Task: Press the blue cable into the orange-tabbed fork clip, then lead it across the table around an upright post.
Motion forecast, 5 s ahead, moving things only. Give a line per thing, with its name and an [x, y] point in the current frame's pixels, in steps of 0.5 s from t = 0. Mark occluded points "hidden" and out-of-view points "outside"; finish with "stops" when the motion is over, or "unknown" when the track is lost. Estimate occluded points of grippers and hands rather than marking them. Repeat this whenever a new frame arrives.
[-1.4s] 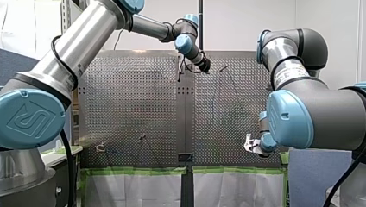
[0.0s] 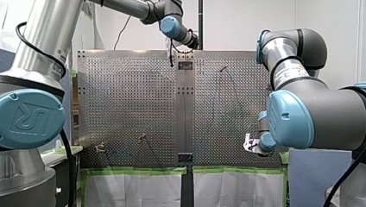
robot's left gripper: [196, 43] [191, 33] [186, 26] [184, 39] [182, 49] [179, 61] [177, 84] [170, 99] [167, 105] stops

